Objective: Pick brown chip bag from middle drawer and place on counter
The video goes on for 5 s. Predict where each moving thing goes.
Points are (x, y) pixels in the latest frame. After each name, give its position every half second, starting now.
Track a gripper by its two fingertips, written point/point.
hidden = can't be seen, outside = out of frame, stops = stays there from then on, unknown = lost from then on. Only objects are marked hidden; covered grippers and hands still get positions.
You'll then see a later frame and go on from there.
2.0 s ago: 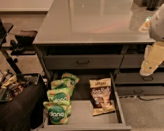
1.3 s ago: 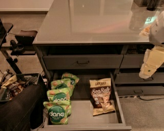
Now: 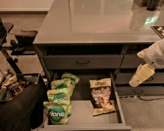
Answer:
robot gripper with yellow fingers: (131, 85)/(138, 54) (125, 82)/(141, 59) (123, 81)/(142, 60) (120, 81)/(140, 61) (116, 82)/(136, 65) (114, 82)/(132, 68) (113, 82)/(131, 71) (108, 87)/(126, 76) (105, 91)/(123, 78) (103, 93)/(120, 80) (100, 95)/(116, 82)

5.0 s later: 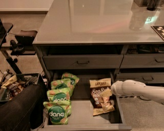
robot gripper with yellow fingers: (100, 95)/(116, 82) (99, 96)/(115, 83) (98, 97)/(113, 84) (97, 99)/(111, 85) (95, 103)/(109, 90) (94, 104)/(108, 91) (93, 105)/(107, 94) (93, 106)/(103, 97) (93, 105)/(101, 99) (94, 104)/(102, 98) (95, 103)/(102, 97)

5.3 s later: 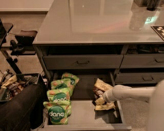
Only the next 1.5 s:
brown Late July sea salt chip bag: (104, 95) (106, 90) (108, 86) (109, 83)
robot gripper with yellow fingers: (96, 103)/(102, 97) (98, 98)/(104, 92) (101, 93)/(106, 87) (102, 90)/(108, 83)

